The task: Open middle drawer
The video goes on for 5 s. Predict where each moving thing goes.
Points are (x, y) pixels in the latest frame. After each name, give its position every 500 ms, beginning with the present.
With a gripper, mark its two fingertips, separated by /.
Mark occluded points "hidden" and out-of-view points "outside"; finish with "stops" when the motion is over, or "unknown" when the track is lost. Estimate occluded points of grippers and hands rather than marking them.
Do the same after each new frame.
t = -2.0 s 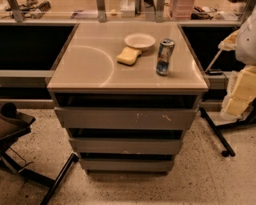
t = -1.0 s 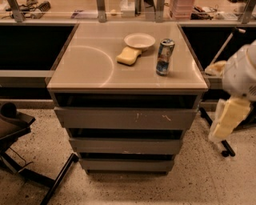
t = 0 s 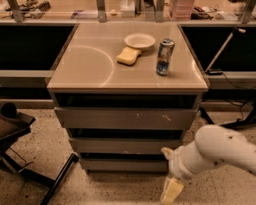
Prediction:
robot gripper: (162, 150)/(163, 203) (155, 159)/(159, 203) (154, 155)/(157, 203) (146, 131)/(150, 178) (146, 126)/(149, 173) (152, 129)/(152, 172) (163, 131)/(158, 170) (165, 131)/(159, 170) (163, 132)/(156, 168) (161, 134)/(153, 166) (161, 135)/(153, 164)

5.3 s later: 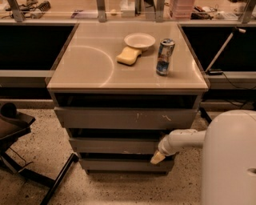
gray drawer: (126, 143) (125, 143) (125, 144) (125, 144) (125, 145) (125, 147) (124, 149) (124, 151) (125, 152) stops
robot gripper: (161, 135)/(152, 163) (160, 137)/(153, 159) (160, 139)/(154, 155) (160, 141)/(155, 153) (160, 142)/(155, 154) (160, 145)/(155, 157) (160, 148)/(155, 161) (160, 153)/(156, 166) (161, 156)/(158, 169) (161, 157)/(158, 170) (161, 159)/(159, 171)

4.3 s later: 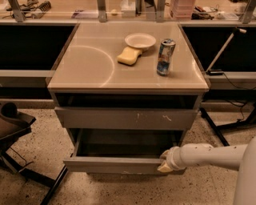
gray drawer: (125, 152) (125, 153) (125, 154) (125, 155) (124, 155) (124, 156) (124, 157) (123, 158) (123, 159) (123, 160) (123, 161)
robot gripper: (161, 157)/(158, 169) (161, 158)/(159, 171) (161, 160)/(159, 173) (162, 162)/(160, 175) (162, 164)/(160, 177) (163, 166)/(161, 179) (163, 167)/(161, 180) (164, 168)/(161, 182) (164, 170)/(162, 184) (165, 172)/(162, 186) (165, 174)/(162, 189)

